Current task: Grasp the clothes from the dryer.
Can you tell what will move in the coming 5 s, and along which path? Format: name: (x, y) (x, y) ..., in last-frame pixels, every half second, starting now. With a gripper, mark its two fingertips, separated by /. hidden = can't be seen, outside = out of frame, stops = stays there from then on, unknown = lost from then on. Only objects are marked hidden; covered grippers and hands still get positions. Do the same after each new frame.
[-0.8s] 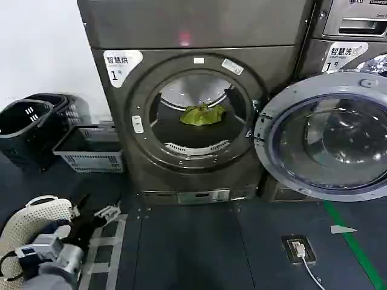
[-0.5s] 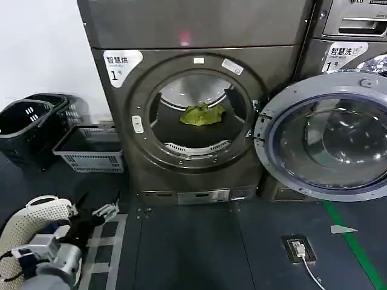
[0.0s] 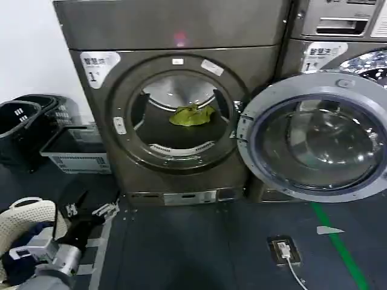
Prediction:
yellow-green garment: (192, 115) (182, 115) (173, 116) (170, 118) (167, 121) (164, 124) (164, 129) (164, 135) (162, 142) (158, 151) (155, 160)

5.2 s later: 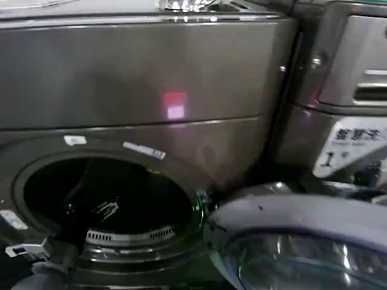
robot's left gripper: (98, 179)/(122, 179) (98, 179)/(122, 179) (98, 176)/(122, 176) (106, 158)/(128, 158) (122, 136)/(141, 136) (137, 126)/(153, 126) (157, 132)/(170, 140) (159, 153)/(163, 167) (158, 165)/(157, 171) (158, 168)/(158, 168) (162, 151)/(162, 151)

